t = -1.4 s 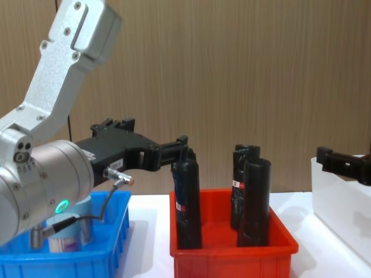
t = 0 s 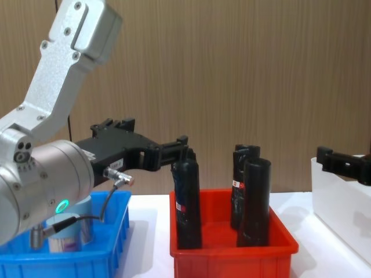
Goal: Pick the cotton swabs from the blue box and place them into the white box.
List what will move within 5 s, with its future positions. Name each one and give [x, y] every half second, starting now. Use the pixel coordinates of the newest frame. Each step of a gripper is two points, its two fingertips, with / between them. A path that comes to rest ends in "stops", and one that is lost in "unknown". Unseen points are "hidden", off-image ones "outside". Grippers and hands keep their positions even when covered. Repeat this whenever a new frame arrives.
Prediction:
cotton swab jar with blue lid: [64, 239] [64, 239] [64, 239] [64, 239] [64, 239] [64, 239] [64, 239] [65, 239] [67, 231] [87, 192] [126, 153]
left gripper: [184, 143]/[130, 125] [156, 155]/[103, 140] [127, 167]/[75, 156] [99, 180]/[48, 172] [94, 194]/[45, 189] [89, 207]/[42, 204] [87, 217]/[41, 215] [81, 224]/[51, 222] [81, 216]/[55, 214] [103, 177]/[75, 174] [140, 139]/[113, 134]

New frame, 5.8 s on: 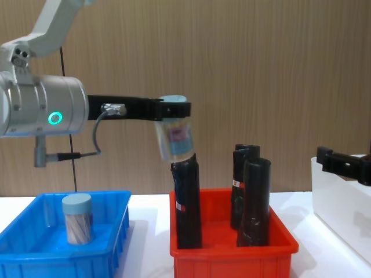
cotton swab jar with blue lid: [174, 129] [205, 131] [220, 132] [224, 132] [225, 132] [225, 132] [225, 132] [225, 132] [225, 132] [227, 130] [229, 129]
left gripper: [187, 109]/[165, 107] [217, 109]/[195, 107] [232, 110]/[210, 106] [237, 109]/[215, 106] stops
right gripper: [321, 155]/[370, 148] [321, 155]/[370, 148] [320, 155]/[370, 147] [311, 155]/[362, 142] [286, 156]/[334, 139] [260, 158]/[304, 139] [244, 147]/[283, 131] [228, 148]/[265, 133] [219, 153]/[255, 138] [218, 155]/[253, 140] [218, 157]/[251, 143]

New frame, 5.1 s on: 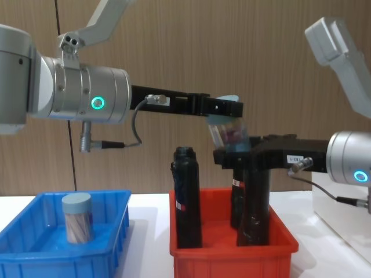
cotton swab jar with blue lid: [229, 129] [232, 125] [234, 120] [237, 119] [243, 118] [270, 121] [303, 121] [339, 123] [363, 125] hidden hidden
left gripper: [239, 109]/[217, 106] [239, 109]/[217, 105] [242, 111]/[214, 105] [243, 110]/[210, 103] [245, 110]/[207, 101] stops
right gripper: [218, 157]/[250, 143] [221, 155]/[248, 144] [222, 152]/[249, 141] [225, 150]/[252, 140] [231, 148]/[258, 140] [256, 151]/[283, 143] [290, 148]/[319, 143] [327, 147]/[355, 144] [358, 152]/[370, 149] [369, 156]/[370, 153] outside

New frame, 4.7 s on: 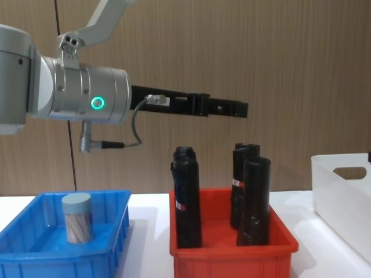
left gripper: [245, 110]/[207, 101] [245, 110]/[207, 101] [245, 110]/[207, 101] [242, 114]/[205, 105] [224, 131]/[181, 120] [208, 140]/[162, 125] [195, 142]/[145, 125] [184, 143]/[131, 125] stops
right gripper: [370, 157]/[370, 154] outside outside outside [360, 161]/[370, 155] [352, 160]/[370, 154] [338, 159]/[370, 153] [327, 158]/[370, 151] [324, 157]/[370, 149] [320, 157]/[370, 148] [313, 164]/[362, 153]

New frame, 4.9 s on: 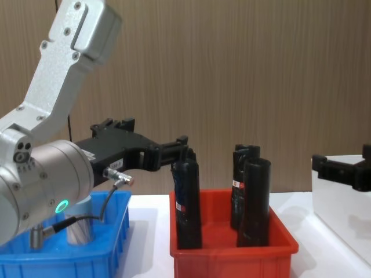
black roll of trash bags: [255, 206] [255, 206] [255, 206] [255, 206] [255, 206] [255, 206] [255, 206] [255, 205] [257, 202] [263, 182] [284, 142]
right gripper: [317, 163]/[366, 152] [301, 167]/[346, 156] [283, 166]/[321, 156] [270, 166]/[305, 158] [257, 166]/[289, 160] [245, 166]/[276, 161] [244, 167]/[275, 162] [242, 173]/[272, 168] [244, 173]/[270, 168] [253, 153]/[278, 149] [277, 111]/[302, 109]

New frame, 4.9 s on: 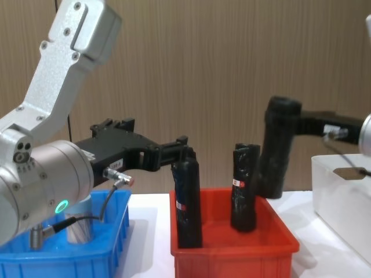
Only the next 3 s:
black roll of trash bags: [276, 148] [316, 120] hidden hidden hidden hidden hidden
right gripper: [269, 117]/[294, 115] [308, 89]/[335, 86] outside outside outside outside outside

